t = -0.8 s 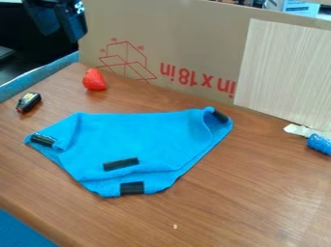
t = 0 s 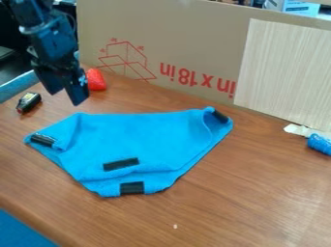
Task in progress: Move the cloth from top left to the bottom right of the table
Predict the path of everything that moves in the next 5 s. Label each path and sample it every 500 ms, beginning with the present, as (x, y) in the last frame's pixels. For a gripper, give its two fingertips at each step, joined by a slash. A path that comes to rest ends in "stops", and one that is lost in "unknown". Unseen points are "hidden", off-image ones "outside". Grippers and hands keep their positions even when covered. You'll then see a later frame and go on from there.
blue cloth: (132, 146) (133, 146) (133, 148) (134, 150) (144, 176) (153, 196) (152, 174) (145, 149) (138, 139) (136, 140) (143, 166)
black robot gripper: (54, 94)/(78, 105) (70, 111)/(95, 122) (83, 126)/(107, 140) (96, 142)/(120, 158) (107, 168)/(133, 189) (116, 185)/(142, 208) (116, 161)/(142, 178) (110, 136)/(135, 149) (101, 127)/(127, 138) (95, 127)/(123, 137) (100, 150)/(130, 162)

